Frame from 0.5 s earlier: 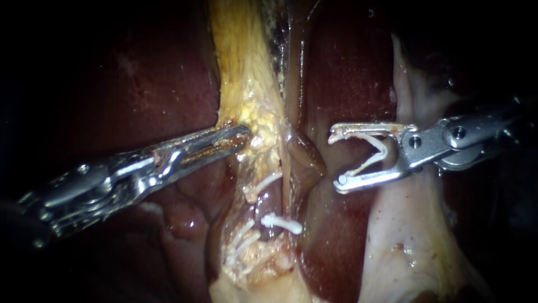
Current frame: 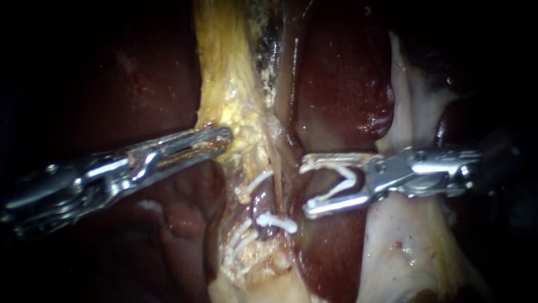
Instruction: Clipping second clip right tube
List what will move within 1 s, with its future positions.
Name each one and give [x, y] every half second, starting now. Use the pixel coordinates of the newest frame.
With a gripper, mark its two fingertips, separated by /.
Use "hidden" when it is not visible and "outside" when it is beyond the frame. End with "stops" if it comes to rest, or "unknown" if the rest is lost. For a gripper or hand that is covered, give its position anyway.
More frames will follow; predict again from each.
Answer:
white surgical clip: [330, 184] [282, 207] [272, 210]
yellow gallbladder with ducts: [236, 103] [226, 107] [227, 109]
left gripper: [230, 132]/[228, 145] [219, 143]/[218, 156] [222, 146]/[219, 159]
right gripper: [303, 164]/[308, 211] [261, 191]/[256, 227] [251, 208]/[250, 219]

